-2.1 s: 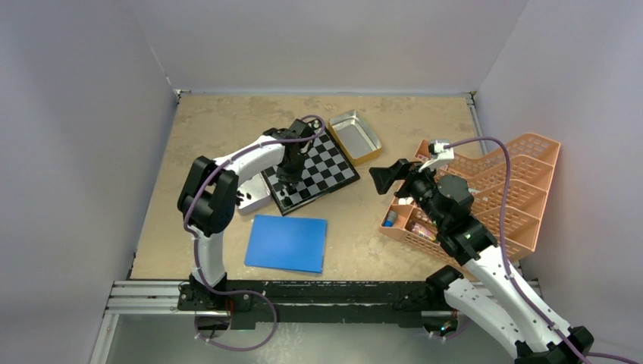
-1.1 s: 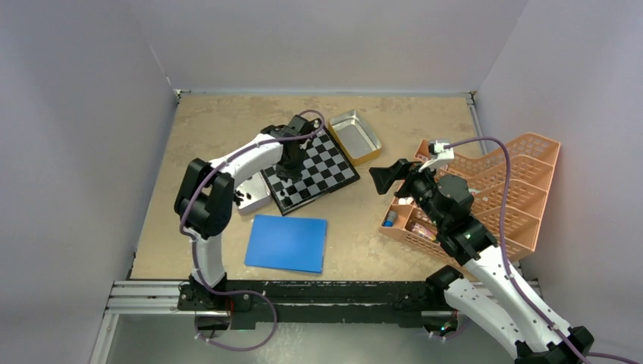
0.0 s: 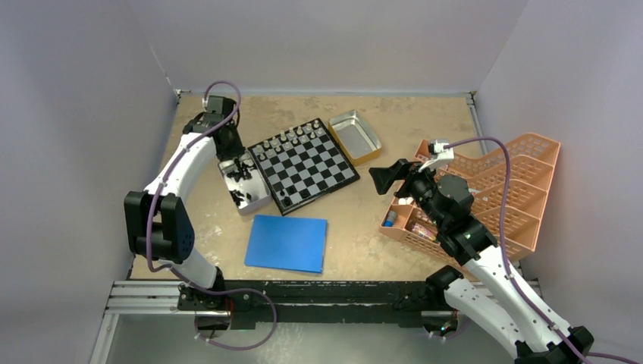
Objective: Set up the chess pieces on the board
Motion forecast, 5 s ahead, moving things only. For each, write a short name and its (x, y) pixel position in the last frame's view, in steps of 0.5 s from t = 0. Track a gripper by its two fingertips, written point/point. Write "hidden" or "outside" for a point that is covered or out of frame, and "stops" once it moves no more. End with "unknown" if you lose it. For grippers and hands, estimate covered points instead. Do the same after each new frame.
black chess piece: (245, 178) (245, 178) hidden hidden hidden hidden (247, 171) (264, 161) (287, 173) (292, 176) (293, 176)
robot's left gripper: (233, 157)/(240, 154) (242, 170)/(247, 168) (244, 171)/(249, 168) (245, 173)/(250, 171) (245, 175)/(251, 172) (246, 179)/(251, 176) (245, 167)/(250, 165) (262, 163)/(266, 162) (286, 171)/(290, 174) (290, 174)/(293, 177) (291, 176)/(294, 179)
robot's right gripper: (371, 168)/(397, 166) (371, 168)/(396, 166) (371, 169)/(396, 166) (371, 169)/(396, 166) (371, 169)/(396, 166) (372, 168)/(397, 165) (369, 169)/(393, 166) (352, 164)/(371, 161) (311, 165)/(322, 161) (297, 166)/(306, 162) (290, 169)/(295, 167)

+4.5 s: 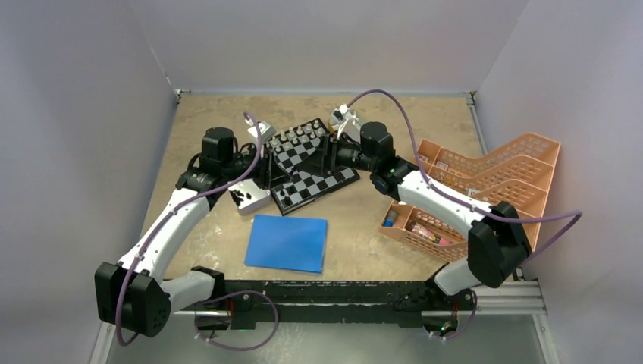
black chess piece: (292, 176) (293, 176) (297, 171) (324, 164) hidden hidden hidden hidden hidden hidden hidden
robot's left gripper: (290, 174)/(293, 177) (291, 176)/(294, 179) (288, 176)/(294, 182) (270, 172)/(282, 179) (248, 168)/(263, 174) (239, 167)/(256, 172) stops
robot's right gripper: (297, 166)/(306, 162) (290, 170)/(295, 167) (299, 165)/(301, 164) (324, 158)/(327, 158) (327, 180)/(330, 180) (324, 179)/(327, 178) (319, 182)/(329, 180) (318, 177)/(327, 176) (320, 178)/(327, 177) (322, 178)/(325, 178) (318, 178)/(322, 177)

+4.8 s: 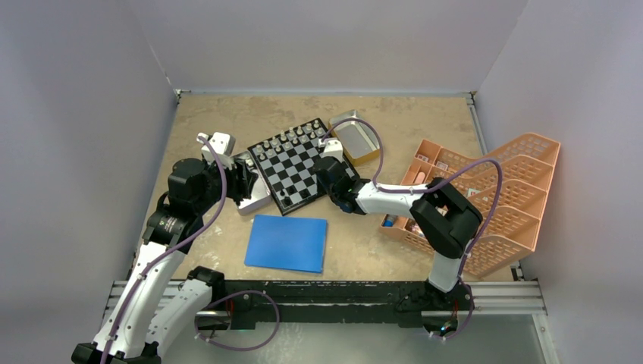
robot's left gripper: (239, 169)/(256, 174) (239, 169)/(256, 174) (239, 169)/(256, 174) (239, 169)/(257, 174) (239, 169)/(257, 174) (239, 169)/(257, 174) (239, 169)/(257, 174) (243, 174)/(259, 176) (231, 172)/(242, 170) (236, 164)/(244, 162) (237, 162)/(244, 161)
robot's right gripper: (320, 178)/(323, 177) (318, 178)/(321, 178) (316, 180)/(319, 179) (313, 182)/(316, 181) (310, 183)/(313, 183) (310, 182)/(314, 181) (309, 183)/(315, 182) (307, 173)/(320, 170) (326, 162)/(338, 160) (329, 164)/(341, 161) (331, 164)/(342, 161)

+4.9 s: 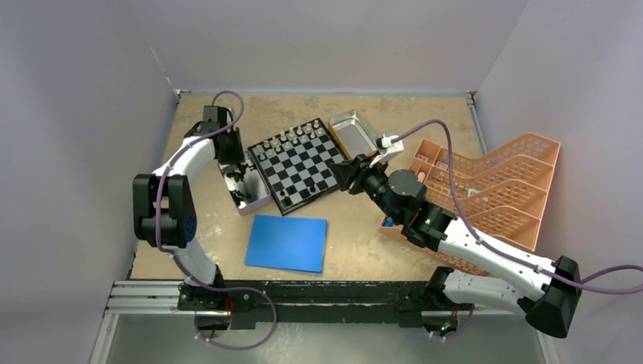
black chess piece: (238, 178) hidden hidden (239, 178) (251, 162) (271, 166) (278, 177) stops
robot's left gripper: (237, 161)/(244, 160) (238, 164)/(244, 163) (240, 170)/(247, 169) (243, 172)/(248, 171) (251, 161)/(255, 159) (269, 166)/(272, 165) (277, 178)/(280, 175) stops
robot's right gripper: (331, 164)/(342, 161) (331, 165)/(342, 162) (332, 165)/(343, 162) (333, 164)/(344, 161) (326, 165)/(340, 158) (303, 181)/(312, 166) (282, 193)/(286, 181) (274, 191)/(275, 181) (274, 190)/(274, 183) (271, 193)/(271, 187) (270, 192)/(271, 191)

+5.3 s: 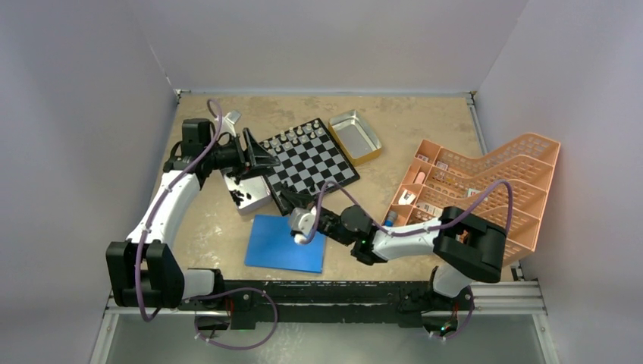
black chess piece: (281, 186) (316, 162) (321, 170) (324, 175) (323, 171) (324, 164) (321, 172) (317, 178) stops
robot's left gripper: (271, 169)/(279, 162) (256, 169)/(270, 165) (249, 176)/(266, 174) (249, 178)/(266, 175) (260, 176)/(272, 176) (284, 170)/(288, 181) (309, 172)/(307, 193) (312, 173)/(310, 191) (315, 175)/(312, 190) (318, 180)/(316, 191) (319, 180)/(317, 189)
robot's right gripper: (280, 192)/(280, 190) (317, 162)/(318, 161) (326, 171)/(328, 171) (323, 174)/(324, 173) (325, 168)/(326, 167) (326, 159)/(327, 159) (328, 166)/(328, 166) stops

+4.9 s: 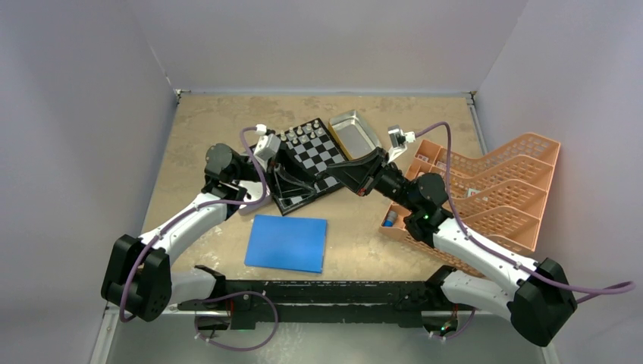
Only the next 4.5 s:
robot's left gripper: (319, 180)/(317, 190) (318, 182)/(318, 185) (307, 177)/(308, 179) (270, 177)/(271, 179) (270, 184)/(271, 186) stops
robot's right gripper: (327, 167)/(328, 166) (327, 167)/(327, 166) (333, 159)/(334, 158) (327, 173)/(328, 173) (320, 170)/(322, 170) (319, 174)/(320, 174) (319, 177)/(321, 177) (318, 178)/(321, 177) (318, 180)/(325, 177) (315, 162)/(324, 156)

